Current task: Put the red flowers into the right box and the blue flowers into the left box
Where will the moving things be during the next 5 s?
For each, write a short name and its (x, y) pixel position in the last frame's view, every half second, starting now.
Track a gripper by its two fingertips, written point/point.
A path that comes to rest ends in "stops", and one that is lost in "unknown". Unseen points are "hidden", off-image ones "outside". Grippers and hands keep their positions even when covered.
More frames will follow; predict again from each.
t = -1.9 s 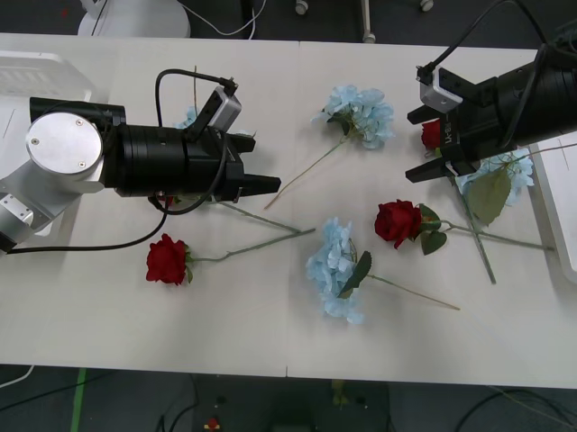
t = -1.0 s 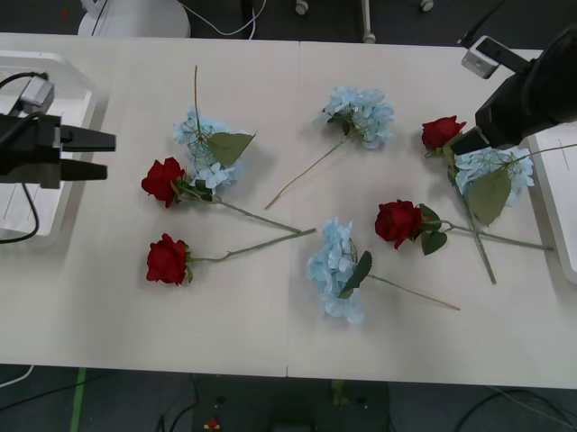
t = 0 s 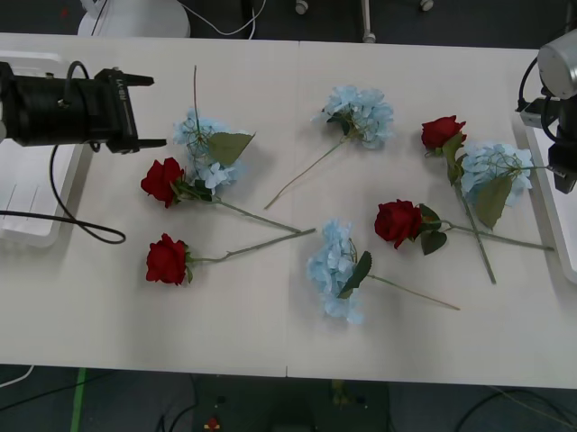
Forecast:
blue hydrangea: (210, 148) (211, 149) (210, 138) (169, 75) (50, 55) hidden hidden (13, 128) stops
blue hydrangea: (503, 178) (503, 179) (503, 181) (493, 172) (449, 98) (362, 50) (249, 37) (139, 50) (96, 58) (90, 59) (91, 61)
robot's left gripper: (155, 85)/(167, 138) (213, 115)/(214, 156) (219, 139)/(219, 139) (177, 72)/(178, 72) (13, 63)/(13, 63) outside outside (44, 108)/(8, 119) (50, 188)/(38, 176) (141, 185)/(137, 176) (208, 171)/(197, 169)
robot's right gripper: (566, 186)/outside (534, 207)/(571, 169) (534, 203)/(548, 189) (535, 197)/(536, 196) (499, 118)/(499, 117) (388, 78)/(389, 78) (258, 58)/(258, 57) (161, 87)/(161, 86) (117, 94)/(118, 93) (112, 94)/(113, 94) (111, 101)/(111, 100)

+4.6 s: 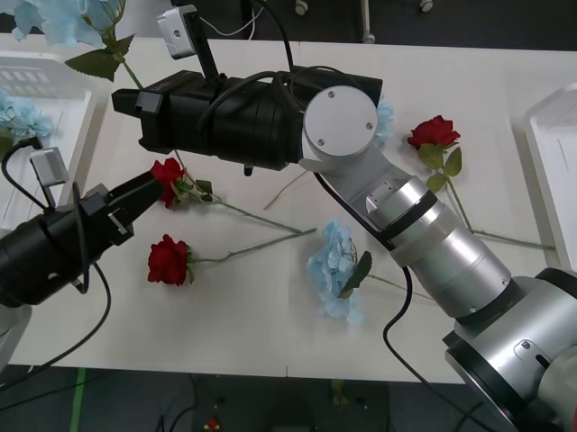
blue hydrangea: (90, 59) (91, 62) (92, 64) (97, 65) (48, 80) (3, 43) (9, 61) hidden hidden hidden hidden
red rose: (447, 178) (447, 178) (447, 178) (447, 178) (447, 178) (447, 178) (447, 178) (447, 178) (448, 178) (452, 178) (461, 169)
robot's left gripper: (159, 184)/(154, 177) (217, 164)/(207, 163) (226, 159)/(226, 159) (226, 160)/(226, 160) (143, 162)/(143, 162) (49, 139)/(48, 139) outside outside outside (22, 94)/outside (154, 118)/(124, 165)
robot's right gripper: (113, 94)/(113, 94) (110, 101)/(111, 101) (111, 105)/(112, 104) (106, 108)/(118, 102) (92, 115)/(139, 93) (218, 120)/(256, 108) (347, 137)/(388, 124) (413, 177)/(456, 164) (434, 194)/(478, 180) (448, 197)/(481, 189) (458, 194)/(458, 194)

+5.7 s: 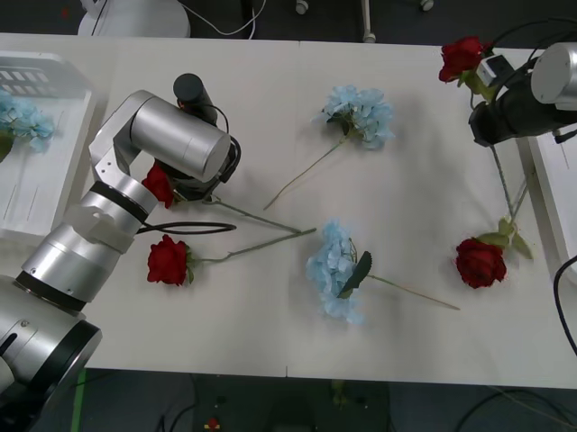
red rose: (479, 106) (532, 86) (575, 77) hidden hidden (571, 143) (571, 143) hidden hidden hidden hidden
red rose: (496, 241) (502, 244) (508, 247) stops
red rose: (204, 194) (204, 194) (204, 194) (204, 194) (207, 172) (207, 119) (224, 82) (268, 73) (319, 63) (327, 67) (334, 71)
robot's left gripper: (230, 157)/(202, 193) (230, 174)/(198, 208) (223, 177)/(193, 209) (205, 185)/(185, 206) (196, 189)/(195, 189) (185, 99)/(184, 99) (220, 69)/(220, 69) (273, 41)/(273, 42) (318, 32)/(318, 32) (319, 35)/(318, 35) (314, 36)/(301, 55)
robot's right gripper: (484, 129)/(484, 129) outside outside outside outside (560, 134)/outside (503, 156)/(521, 120) (417, 169)/(431, 152) (348, 166)/(360, 152) (336, 161)/(338, 159) (338, 161)/(338, 160)

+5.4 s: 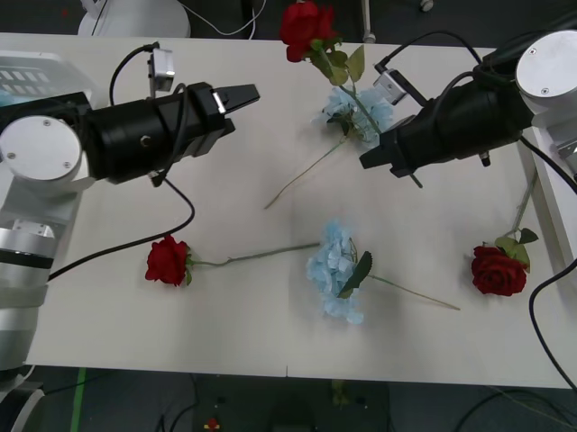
red rose: (340, 74) (534, 51) hidden hidden hidden hidden hidden hidden hidden hidden hidden
red rose: (211, 259) (211, 259) (211, 259) (211, 259) (212, 258) (213, 254) (198, 204) (198, 136) (232, 109) (274, 101) (315, 92)
robot's left gripper: (250, 95)/(230, 125) (157, 150)/(137, 193) (205, 188)/(186, 245) (206, 235)/(190, 284) (194, 234)/(180, 277) (185, 252)/(181, 263) (165, 187)/(160, 199) (160, 99)/(152, 108) (214, 61)/(207, 66) (277, 44)/(270, 52) (303, 52)/(296, 60)
robot's right gripper: (366, 160)/(366, 159) (547, 130)/(548, 130) outside outside outside outside (556, 167)/(568, 120) (539, 196)/(542, 150) (500, 170)/(546, 195) (497, 181)/(546, 193) (463, 180)/(488, 165)

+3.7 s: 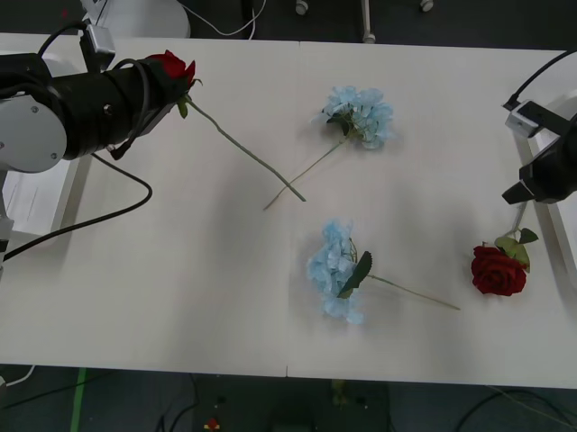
red rose: (210, 113) (252, 105) (293, 97) (326, 90) (326, 90) (326, 90) (326, 92) (328, 91) (475, 79) hidden hidden
robot's left gripper: (183, 85)/(176, 93) (243, 43)/(236, 50) (293, 47)/(286, 55) (305, 54)/(297, 61) (305, 54)/(297, 62) (305, 54)/(297, 62) (307, 52)/(299, 61) (280, 64)/(263, 96) (205, 136)/(181, 145) (182, 170)/(157, 154) (198, 176)/(171, 147)
robot's right gripper: (510, 195)/(543, 167) (498, 177)/(546, 198) (494, 182)/(531, 162) (449, 177)/(469, 167) (394, 188)/(415, 177) (361, 184)/(378, 176) (368, 181)/(368, 181) (368, 179)/(369, 178) (508, 151)/(510, 151) outside outside

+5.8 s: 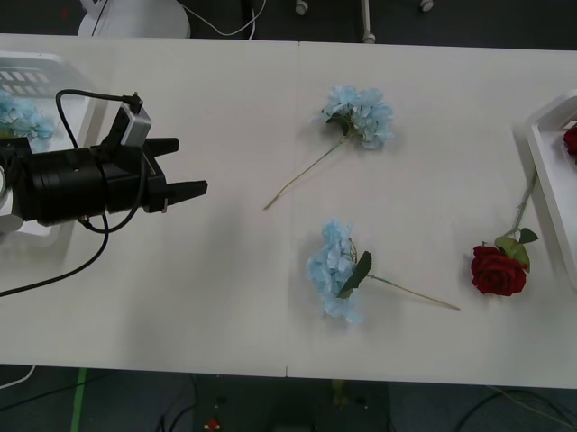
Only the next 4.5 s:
robot's left gripper: (204, 184)/(180, 146) (209, 180)/(185, 144) (212, 178)/(188, 141) (212, 178)/(188, 141) (212, 181)/(188, 145) (213, 184)/(189, 149) stops
robot's right gripper: outside outside (545, 139)/outside (530, 124)/(533, 173) (520, 149)/(494, 181) (552, 179)/(516, 203) outside/(538, 232) (557, 233)/(515, 247) (557, 239)/(512, 246) (551, 231)/(506, 237)

